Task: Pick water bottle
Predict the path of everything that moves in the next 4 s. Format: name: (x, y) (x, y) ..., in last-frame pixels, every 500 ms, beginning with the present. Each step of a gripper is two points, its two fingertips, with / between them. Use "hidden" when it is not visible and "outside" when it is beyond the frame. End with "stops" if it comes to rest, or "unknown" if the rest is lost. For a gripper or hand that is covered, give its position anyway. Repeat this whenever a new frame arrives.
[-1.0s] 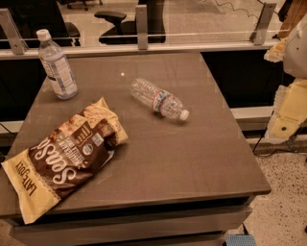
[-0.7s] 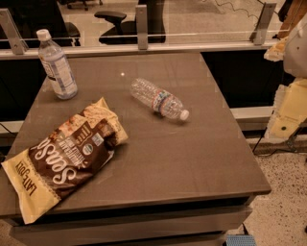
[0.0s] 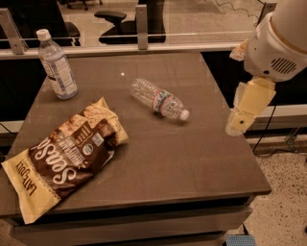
clear water bottle with red-edged label: (159, 99) (159, 99) (159, 99) (159, 99) (159, 99) (159, 100) (160, 98) (163, 91) (166, 77)
robot gripper with yellow fingers: (233, 133)/(232, 56) (195, 121)/(203, 55) (164, 114)/(179, 57) (150, 118)/(165, 67) (147, 122)/(162, 77) (149, 120)/(162, 88) (154, 112)/(163, 91) (158, 102)/(166, 83) (162, 89)/(169, 70)

